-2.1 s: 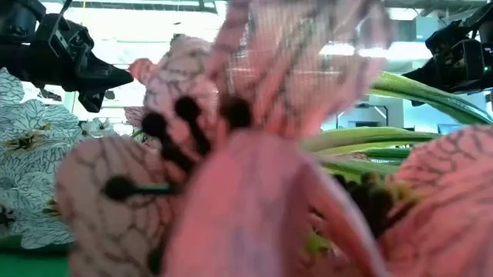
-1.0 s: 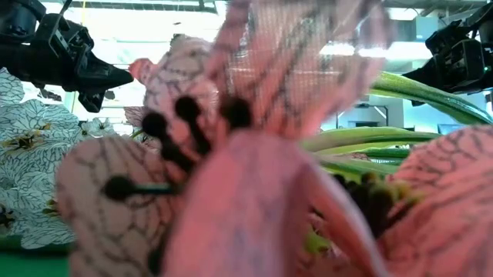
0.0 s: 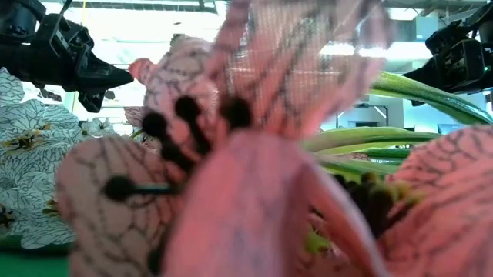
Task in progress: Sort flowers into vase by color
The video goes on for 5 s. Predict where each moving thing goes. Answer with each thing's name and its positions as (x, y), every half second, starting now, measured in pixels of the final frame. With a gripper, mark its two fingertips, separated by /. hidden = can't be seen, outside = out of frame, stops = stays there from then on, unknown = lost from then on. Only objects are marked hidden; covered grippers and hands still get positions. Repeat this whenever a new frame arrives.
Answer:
pink flower bunch: (297, 158) (297, 158) (297, 158) (297, 158) (297, 158) (297, 158) (297, 158) (297, 158) (297, 158) (297, 158) (207, 140)
robot's left gripper: (132, 79)/(132, 79) (133, 79)/(133, 79) (133, 79)/(133, 79) (130, 76)/(130, 76) (132, 37)/(132, 37) (137, 25)/(136, 23) (136, 44)/(126, 25) (133, 47)/(122, 27) (128, 51)/(115, 30) stops
robot's right gripper: (383, 89)/(379, 93) (378, 93)/(376, 94) (376, 70)/(375, 76) (381, 43)/(378, 54) outside/(352, 9) outside outside (441, 19)/(384, 76) outside outside outside

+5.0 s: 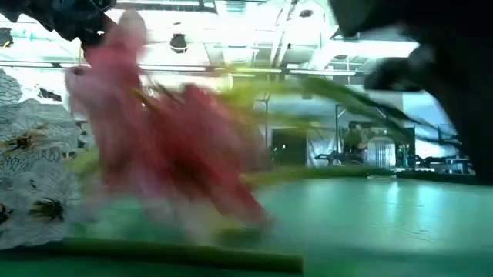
pink flower bunch: (200, 138) (366, 35) (230, 15) (230, 21) (231, 27) (232, 33) (234, 38) (236, 42) (239, 46) stops
robot's left gripper: (129, 52)/(117, 32) (129, 52)/(117, 32) (133, 56)/(124, 38) (137, 62)/(133, 45) (140, 67)/(139, 52) (140, 68)/(142, 53) stops
robot's right gripper: (478, 182)/(473, 182) (307, 7)/(307, 7) outside outside outside (227, 3)/(227, 3) (221, 23)/(220, 26) (232, 50)/(231, 54) (250, 38)/(246, 55) (298, 33)/(291, 55) outside/(323, 23)

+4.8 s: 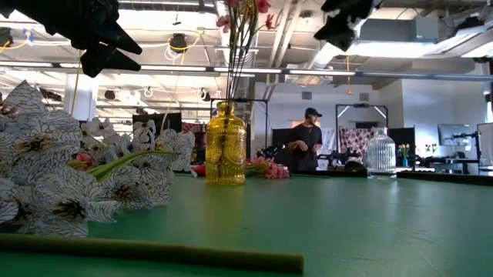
pink flower bunch: (258, 168) (258, 168) (258, 168) (258, 168) (258, 168) (259, 168) (263, 156) (263, 58) hidden hidden hidden
robot's left gripper: (140, 68)/(141, 54) (161, 80)/(162, 67) (176, 116)/(178, 117) (171, 160)/(169, 162) (169, 167)/(165, 170) (162, 176)/(160, 177) (171, 153)/(171, 153) (197, 82)/(197, 82) outside outside outside
robot's right gripper: (322, 10)/(316, 38) outside/(333, 18) outside/(355, 32) outside/(358, 28) outside/(355, 31) outside/(354, 31) (362, 1)/(353, 32) (355, 8)/(347, 36) (330, 4)/(325, 30) (328, 2)/(324, 29) outside/(328, 22)

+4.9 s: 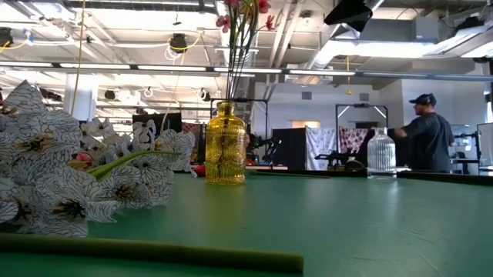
robot's left gripper: outside outside outside outside outside outside outside (197, 14)/outside (196, 20)/(193, 5) stops
robot's right gripper: outside/(327, 24) outside outside outside outside outside outside outside (238, 9)/(239, 10) (237, 22)/(237, 23) (236, 53)/(237, 54)

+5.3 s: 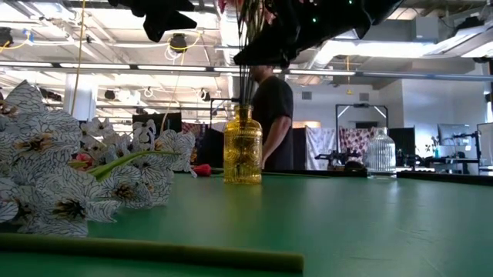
pink flower bunch: (248, 48) (249, 47) (256, 46) (265, 45) (268, 45) stops
pink flower bunch: (80, 162) (80, 162) (80, 162) (80, 162) (80, 162) (80, 162) (80, 162) (79, 162) (112, 142) (136, 107) (148, 76)
white flower bunch: (131, 146) (131, 146) (131, 146) (131, 146) (131, 146) (131, 146) (131, 147) (129, 148) (177, 152) (188, 150) (183, 153)
robot's left gripper: (194, 24)/(192, 10) (194, 25)/(192, 10) (192, 29)/(189, 15) (147, 78)/(150, 62) (56, 105)/(71, 97) (14, 125)/(22, 125) outside/(4, 155) outside (48, 139)/(48, 138) (97, 74)/(97, 74) (128, 31)/(128, 31)
robot's right gripper: (235, 59)/(235, 61) (239, 59)/(244, 68) (260, 40)/(264, 54) (302, 29)/(303, 51) (313, 31)/(312, 53) (326, 36)/(324, 57) (327, 36)/(325, 57) (326, 36)/(324, 57) (323, 35)/(321, 56) (326, 37)/(324, 58) (355, 44)/(351, 64)

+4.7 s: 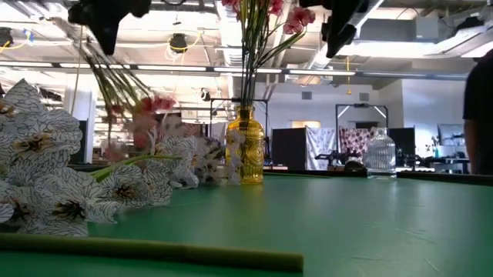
pink flower bunch: (132, 99) (158, 62) (190, 76) (186, 130) (181, 156) (181, 156) (181, 156) (184, 135) (191, 83) (204, 50) (219, 31)
robot's left gripper: (109, 54)/(109, 54) (136, 19)/(136, 19) (157, 1)/(157, 1) (170, 9)/(170, 9) (139, 107)/(148, 104) (121, 156)/(136, 151) (112, 175)/(127, 172) (122, 174)/(123, 174) (136, 125)/(136, 125) (191, 12)/(191, 12) (220, 17)/(220, 17)
robot's right gripper: (338, 40)/(334, 61) (372, 46)/(367, 65) (388, 43)/(382, 62) (389, 5)/(386, 26) (385, 7)/(386, 29) (386, 23)/(386, 42) (382, 21)/(382, 40) (378, 19)/(378, 38) (378, 18)/(378, 38) (370, 14)/(370, 35) (368, 12)/(369, 34)

